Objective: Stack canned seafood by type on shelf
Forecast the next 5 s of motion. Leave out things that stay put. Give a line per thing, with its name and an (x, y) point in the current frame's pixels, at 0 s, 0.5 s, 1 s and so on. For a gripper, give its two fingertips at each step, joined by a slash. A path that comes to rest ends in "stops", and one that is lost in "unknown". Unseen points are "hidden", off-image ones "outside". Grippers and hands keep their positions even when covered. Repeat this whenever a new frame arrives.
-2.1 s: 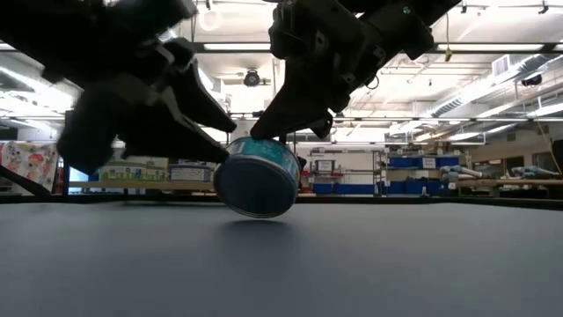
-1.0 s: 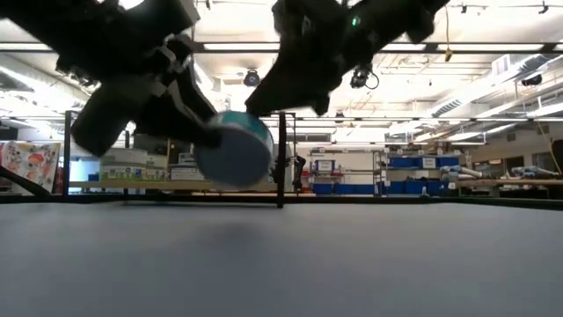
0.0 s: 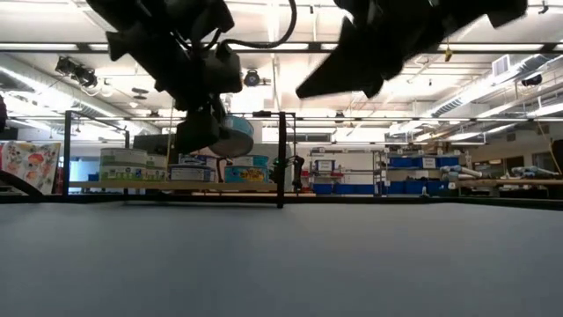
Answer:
teal seafood can: (230, 137) (235, 141) (239, 145) (242, 152) (245, 158) stops
robot's left gripper: (227, 122)/(227, 135) (238, 125)/(238, 137) (242, 133)/(242, 147) (243, 130)/(243, 152) (246, 130)/(247, 150) (243, 112)/(249, 131) (230, 131)/(231, 134) (188, 126)/(188, 126) outside outside outside
robot's right gripper: (298, 92)/(298, 92) (304, 104)/(304, 104) (303, 100)/(303, 100) (304, 99)/(304, 99) (304, 99)/(304, 99) (304, 99)/(304, 99) (303, 98)/(304, 99) (299, 91)/(300, 91) (298, 81)/(299, 82) (298, 82)/(298, 83) (295, 86)/(295, 87)

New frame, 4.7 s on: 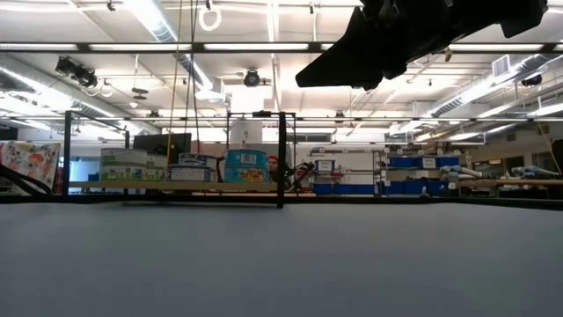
dark blue seafood can: hidden hidden hidden hidden hidden hidden hidden hidden (33, 157) (115, 126) (172, 111)
robot's left gripper: outside outside outside outside outside outside outside outside outside (105, 116)/(105, 116) (169, 114)/(169, 114)
robot's right gripper: (298, 82)/(298, 83) (294, 89)/(294, 89) (292, 89)/(292, 90) (292, 89)/(292, 89) (291, 88)/(291, 89) (292, 90)/(292, 90) (292, 92)/(292, 92) (292, 92)/(292, 93) (291, 94)/(291, 95) stops

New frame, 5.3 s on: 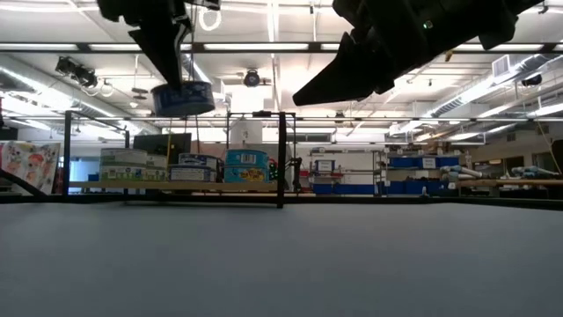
dark blue seafood can: (183, 100) (187, 122) (195, 138) (193, 142) (191, 146) (189, 151) (188, 155) stops
robot's left gripper: (180, 91)/(180, 91) (188, 113)/(188, 113) (200, 128)/(200, 128) (196, 136)/(196, 136) (196, 139)/(196, 139) (197, 149)/(197, 149) (194, 149)/(194, 149) (185, 149)/(187, 149) (209, 118)/(209, 118) (272, 76)/(272, 76) (281, 102)/(282, 102)
robot's right gripper: (294, 100)/(294, 101) (298, 107)/(299, 108) (299, 108)/(299, 108) (301, 107)/(301, 107) (301, 107)/(301, 107) (301, 107)/(301, 107) (301, 107)/(301, 107) (301, 107)/(301, 107) (300, 106)/(300, 106) (304, 101)/(304, 101) (310, 102)/(310, 102)

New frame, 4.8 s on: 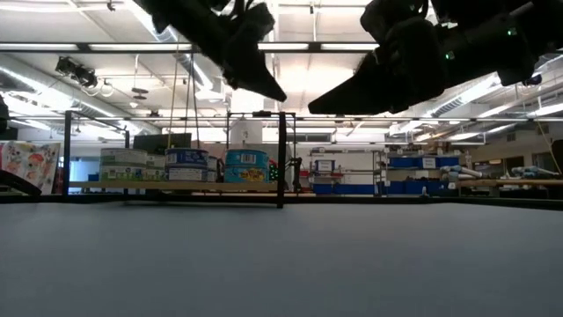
robot's left gripper: (285, 96)/(286, 96) (268, 87)/(268, 87) (232, 76)/(232, 76) (206, 67)/(205, 67) (205, 72)/(205, 72) (196, 62)/(196, 62) (189, 59)/(189, 59) (172, 67)/(172, 67) (144, 72)/(144, 72) (142, 80)/(142, 80) (145, 86)/(145, 86)
robot's right gripper: (310, 109)/(310, 109) (319, 82)/(319, 82) (335, 80)/(334, 80) (380, 79)/(380, 79) (381, 73)/(380, 74) (382, 80)/(382, 80) (409, 79)/(409, 79) (430, 71)/(430, 71) (442, 70)/(442, 70) (452, 66)/(452, 66) (452, 72)/(452, 72)

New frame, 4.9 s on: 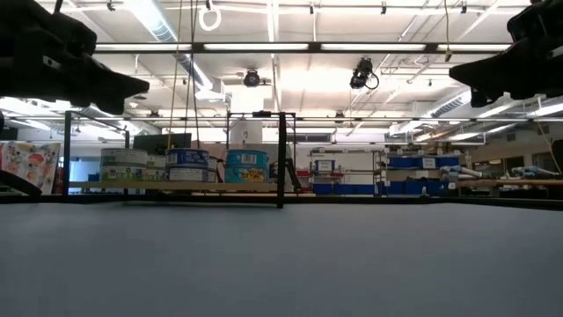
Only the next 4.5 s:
robot's left gripper: (143, 85)/(143, 85) (147, 87)/(147, 87) (150, 91)/(150, 91) (148, 89)/(148, 89) (149, 87)/(149, 87) (154, 91)/(154, 91) (153, 92)/(153, 92) (154, 79)/(154, 79) stops
robot's right gripper: (451, 73)/(451, 73) (453, 71)/(453, 71) (446, 75)/(445, 75) (446, 76)/(445, 76) (443, 79)/(442, 79) (436, 101)/(436, 101) (432, 99)/(431, 99) stops

